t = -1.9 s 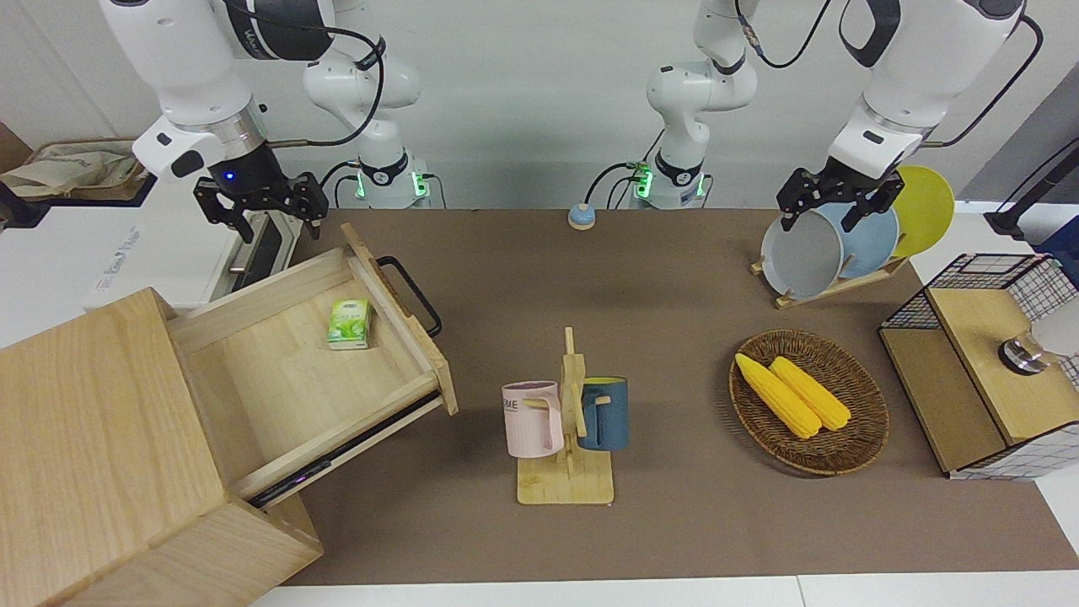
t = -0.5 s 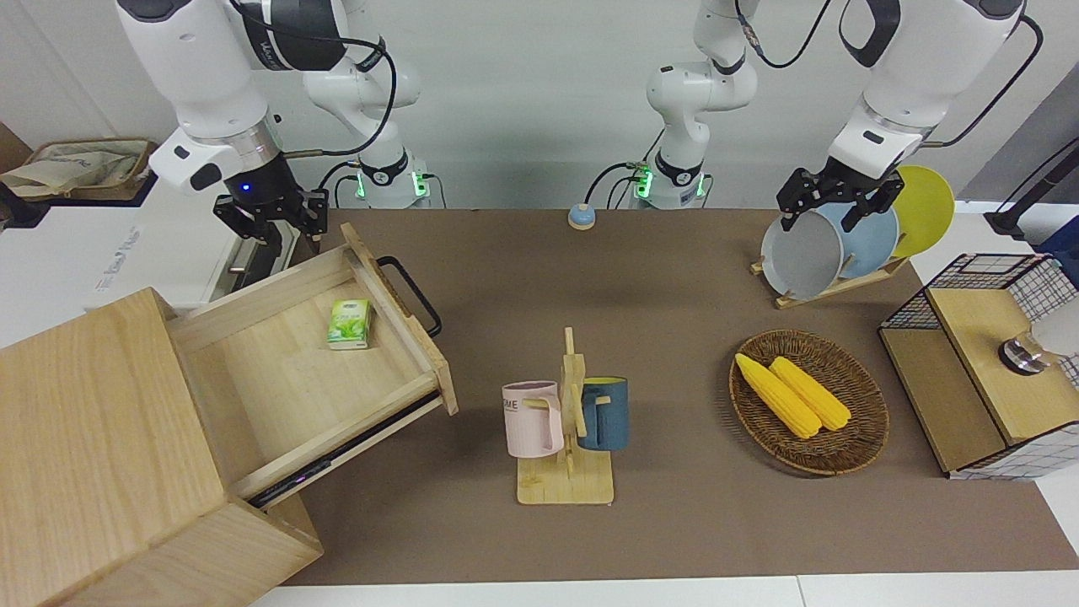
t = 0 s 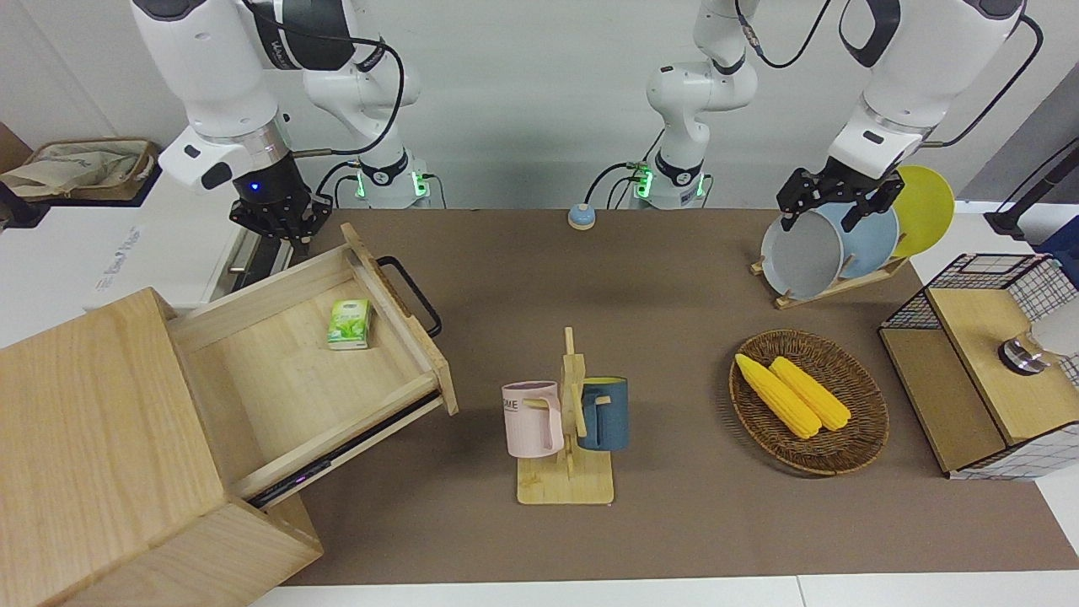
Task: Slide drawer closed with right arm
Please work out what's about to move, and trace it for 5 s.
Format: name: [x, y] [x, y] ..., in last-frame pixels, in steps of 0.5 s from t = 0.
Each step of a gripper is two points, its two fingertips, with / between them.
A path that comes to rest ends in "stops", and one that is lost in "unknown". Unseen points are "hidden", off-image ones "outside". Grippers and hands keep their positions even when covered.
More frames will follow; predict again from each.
wooden drawer with black handle: [308, 363] [308, 363] [308, 363] [308, 363] [308, 363] [308, 363] [308, 363] [308, 363] [307, 363] [296, 369] [269, 385]
small green box: [349, 324] [349, 324] [349, 324] [349, 324] [349, 324] [349, 324] [349, 324] [349, 324] [347, 325] [333, 332] [298, 349]
robot's right gripper: [303, 251]/[303, 251] [301, 240]/[301, 240] [313, 206]/[313, 206] [375, 194]/[376, 194] [438, 211]/[439, 211] [473, 237]/[474, 238] [470, 276]/[470, 276] [461, 301]/[461, 302] [447, 320]/[448, 321] [438, 338]/[439, 338] [402, 352]/[402, 352]

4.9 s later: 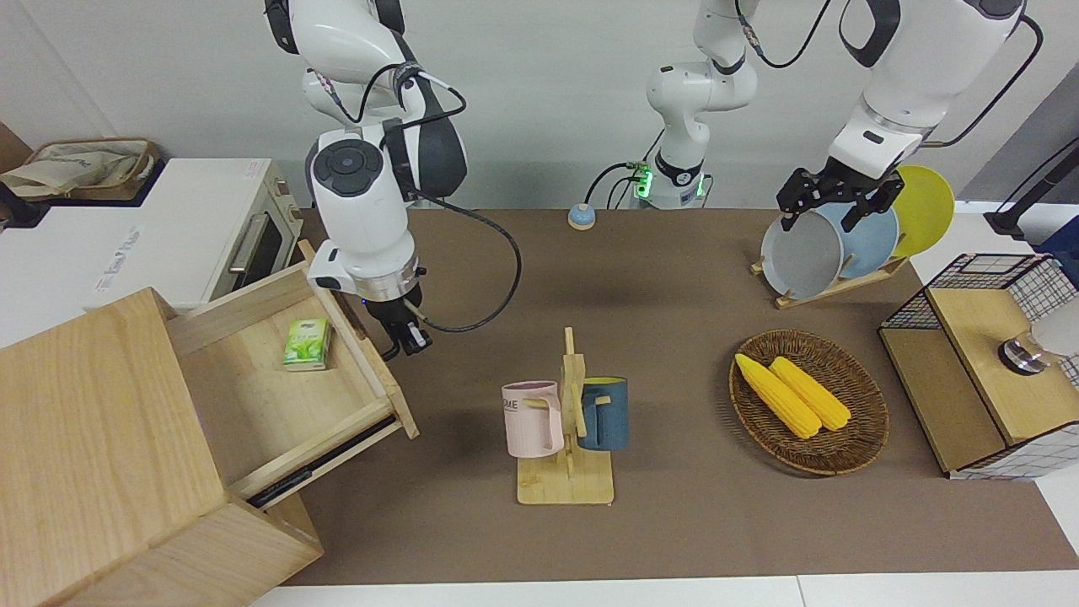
wooden drawer with black handle: [276, 381] [248, 397] [223, 412] [199, 426] [177, 438] [163, 446] stops
small green box: [307, 344] [272, 361] [241, 376] [212, 390] hidden hidden hidden hidden hidden hidden hidden
robot's right gripper: [412, 348]/[412, 349] [376, 361]/[376, 361] [346, 371]/[346, 371] [317, 378]/[317, 378] [294, 380]/[294, 380] [274, 381]/[274, 381] [272, 380]/[272, 380] [272, 379]/[272, 380] [309, 375]/[309, 375] [340, 336]/[341, 336] [327, 287]/[328, 287]

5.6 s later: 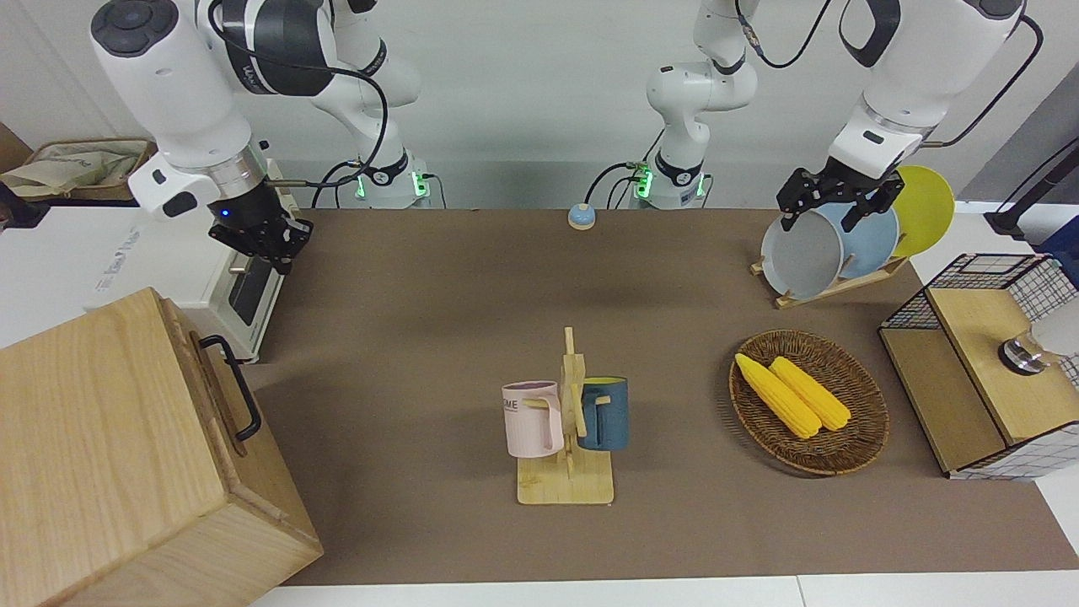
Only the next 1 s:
robot's right gripper: [285, 269]/[286, 269] [270, 268]/[272, 268] [254, 263]/[297, 263]

